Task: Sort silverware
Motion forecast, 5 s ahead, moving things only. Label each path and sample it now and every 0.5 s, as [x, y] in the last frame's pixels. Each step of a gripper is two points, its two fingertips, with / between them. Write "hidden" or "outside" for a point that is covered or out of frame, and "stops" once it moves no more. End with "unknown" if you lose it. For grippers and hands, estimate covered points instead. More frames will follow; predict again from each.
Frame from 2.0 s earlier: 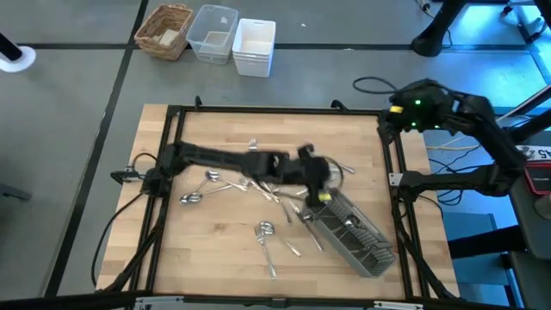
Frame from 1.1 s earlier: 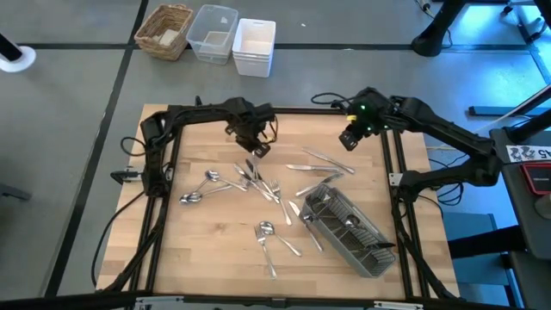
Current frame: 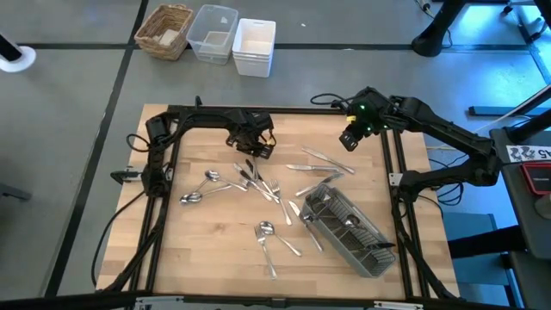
silver fork: [254, 159] [253, 160] [268, 162] [308, 163] [327, 176] [328, 189] [326, 194] [324, 200] stops
robot's left gripper: [251, 154]/[256, 156] [254, 157]/[255, 157] [272, 150]/[272, 150] [318, 149]/[318, 150] [327, 183]/[327, 184] [327, 193]/[327, 195] [327, 186]/[328, 193] [321, 199]/[320, 206] [309, 195]/[308, 200] [280, 154]/[280, 159] [270, 130]/[271, 135]
robot's right gripper: [344, 132]/[348, 128] [344, 132]/[348, 128] [344, 133]/[348, 129] [344, 133]/[348, 129] [344, 133]/[348, 129] [344, 133]/[348, 129] [344, 136]/[348, 132] [341, 144]/[344, 140] [338, 145]/[341, 141] [334, 147]/[337, 143] [329, 151]/[332, 147]

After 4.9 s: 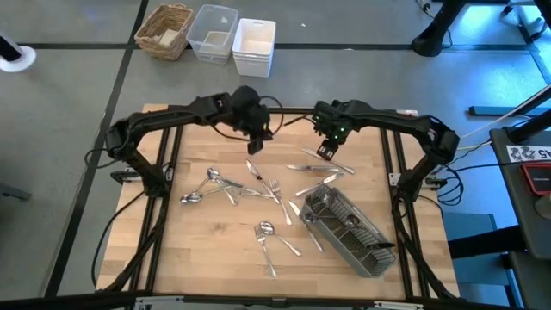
silver table knife: [329, 160] [329, 160] [328, 160] [325, 159] [321, 158] [312, 152] [300, 142] [303, 123] [315, 102] [342, 150] [368, 209]
robot's left gripper: [272, 134]/[272, 139] [267, 123]/[268, 127] [267, 121]/[269, 125] [267, 121]/[268, 125] [267, 121]/[268, 125] [267, 121]/[268, 125] [265, 118]/[267, 122] [244, 107]/[246, 111] [232, 119]/[234, 122] [253, 132]/[254, 135] [259, 158]/[260, 161]
robot's right gripper: [329, 148]/[332, 144] [330, 163]/[333, 159] [332, 162]/[334, 159] [330, 161]/[331, 160] [323, 158]/[324, 157] [314, 155]/[315, 154] [304, 146]/[305, 145] [292, 129]/[292, 128] [308, 102]/[309, 101] [347, 151]/[347, 148] [368, 213]/[368, 211]

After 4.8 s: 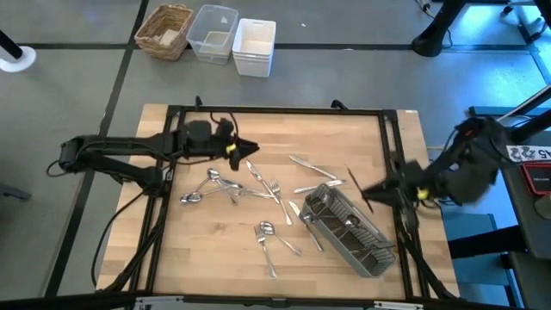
silver table knife: [360, 189] [367, 221] [367, 240] [365, 245] [363, 249] stops
robot's left gripper: [258, 145]/[260, 148] [260, 170]/[262, 173] [269, 183]/[272, 185] [273, 183]/[275, 185] [273, 183]/[275, 185] [273, 183]/[275, 185] [273, 183]/[275, 185] [274, 177]/[276, 180] [258, 165]/[260, 169] [244, 173]/[246, 178] [245, 183]/[246, 187]
robot's right gripper: [362, 196]/[361, 193] [373, 233]/[373, 230] [366, 244]/[366, 241] [362, 249]/[362, 246] [362, 249]/[362, 247] [361, 252]/[362, 244] [363, 256]/[363, 247] [372, 252]/[371, 242] [347, 192]/[349, 184] [322, 143]/[326, 138] [313, 137]/[317, 133]

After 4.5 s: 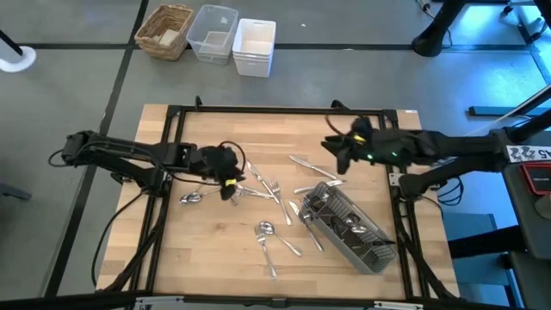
silver fork: [254, 194] [254, 194] [254, 194] [254, 192] [253, 190] [256, 193] [269, 198] [291, 198] [309, 197] [312, 197] [314, 198]
robot's left gripper: [244, 173]/[246, 178] [245, 183]/[246, 187] [249, 190]/[250, 195] [249, 189]/[250, 193] [249, 191]/[249, 192] [258, 201]/[258, 201] [272, 196]/[272, 195] [292, 199]/[292, 198] [312, 197]/[313, 197] [311, 190]/[311, 189] [310, 193]/[311, 192]

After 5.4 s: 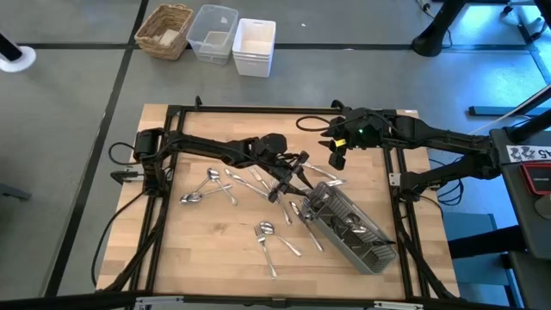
robot's left gripper: [308, 195]/[313, 189] [312, 180]/[314, 176] [290, 162]/[292, 160] [241, 186]/[247, 188] [271, 240]/[277, 239] [263, 246]/[269, 245] [262, 249]/[268, 248] [262, 245]/[268, 244] [263, 252]/[270, 251] [263, 253]/[264, 253] [268, 248]/[269, 248]

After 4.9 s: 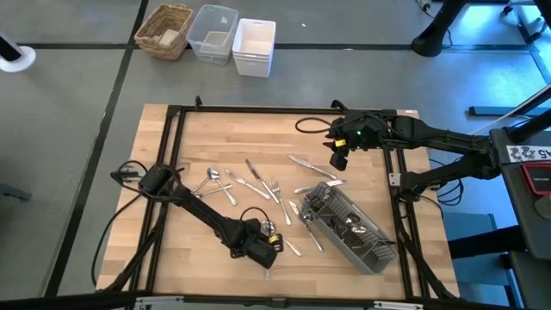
silver fork: [265, 251] [280, 243] [302, 200] [320, 191] [320, 199] [318, 203] stops
robot's left gripper: [266, 249]/[267, 249] [282, 238]/[282, 238] [320, 182]/[320, 182] [323, 188]/[323, 188] [317, 188]/[320, 193] [307, 174]/[310, 182] [249, 172]/[251, 180] [248, 167]/[250, 173] [241, 170]/[245, 174] [215, 178]/[221, 180] [217, 183]/[224, 183]
robot's right gripper: [324, 143]/[327, 137] [329, 144]/[332, 137] [340, 139]/[343, 132] [347, 143]/[350, 136] [347, 143]/[349, 136] [335, 161]/[336, 154] [297, 159]/[299, 153] [289, 160]/[293, 156] [285, 155]/[289, 150] [286, 153]/[289, 149] [294, 148]/[296, 142]

